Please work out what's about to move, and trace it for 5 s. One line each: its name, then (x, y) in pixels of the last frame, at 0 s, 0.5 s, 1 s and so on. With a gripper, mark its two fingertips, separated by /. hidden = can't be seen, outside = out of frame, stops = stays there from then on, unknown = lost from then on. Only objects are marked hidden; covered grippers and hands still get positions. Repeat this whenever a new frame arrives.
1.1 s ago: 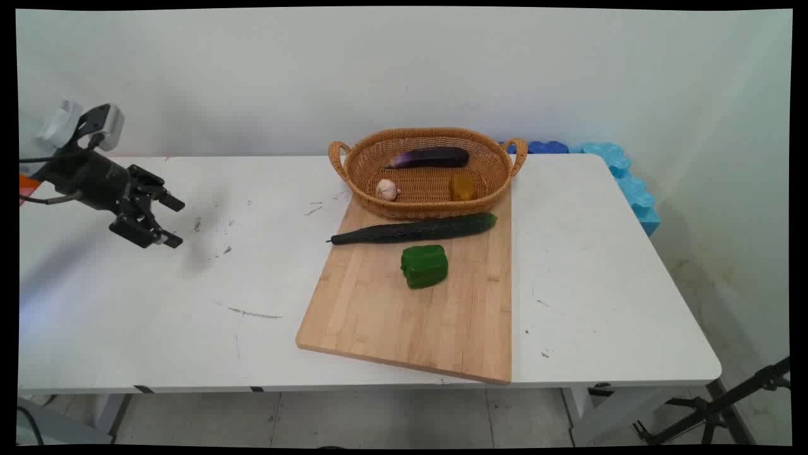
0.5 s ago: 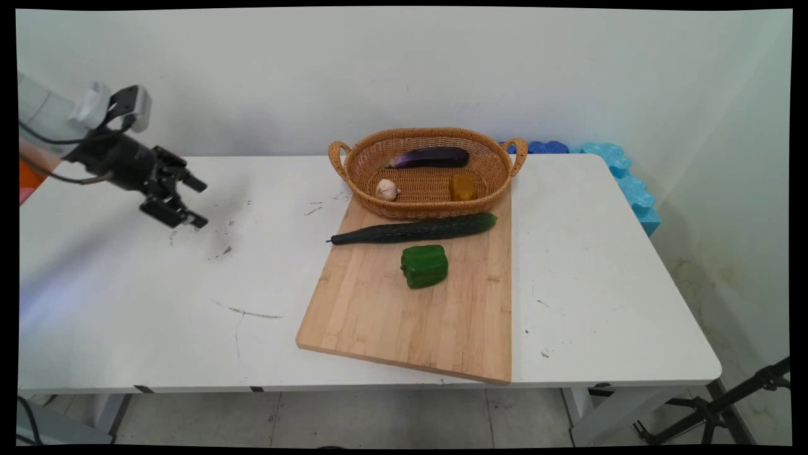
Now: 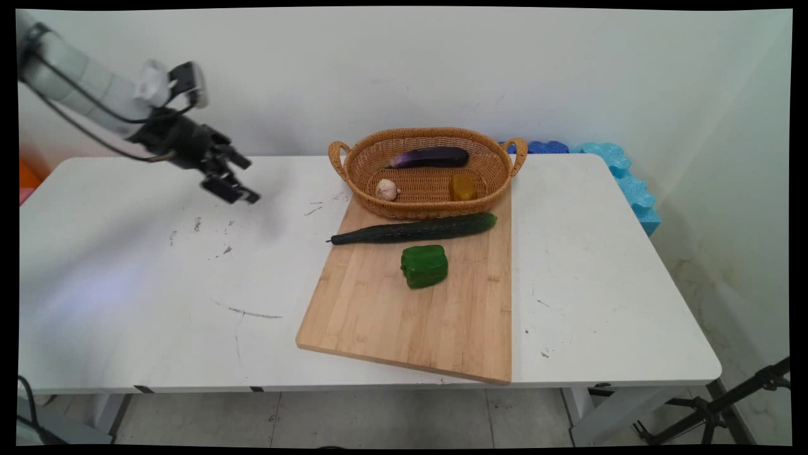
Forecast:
black robot gripper: (259, 198)/(250, 164) (328, 179)/(312, 150) (388, 170)/(371, 150) (434, 170)/(412, 153) (460, 174)/(433, 158) (474, 178)/(440, 167) (483, 182)/(444, 177) (484, 187)/(448, 185) (478, 189)/(453, 186) (479, 184)/(454, 182) (478, 172)/(450, 167)

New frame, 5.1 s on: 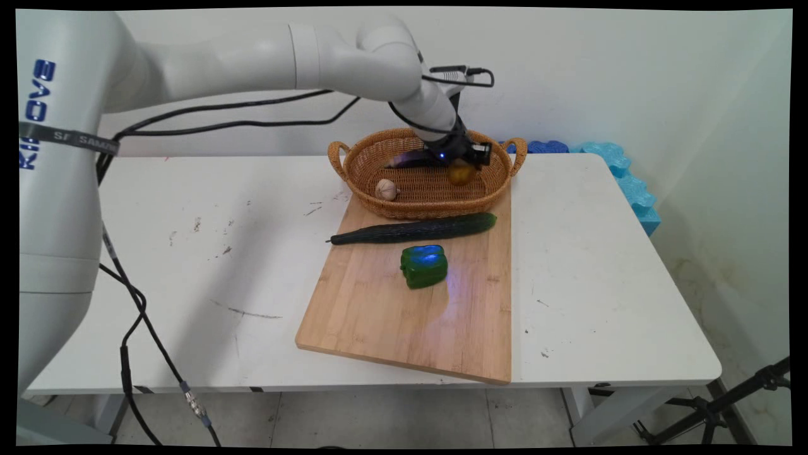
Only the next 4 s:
yellow bell pepper: (461, 171) (458, 156) (454, 144) (448, 153) (422, 183) (389, 221) (361, 253) (354, 269) (360, 276)
black robot gripper: (477, 168)/(449, 163) (478, 154)/(448, 147) (478, 144)/(448, 134) (472, 160)/(445, 142) (442, 197)/(427, 170) (402, 237)/(395, 206) (368, 270)/(364, 238) (359, 288)/(356, 256) (365, 296)/(360, 262)

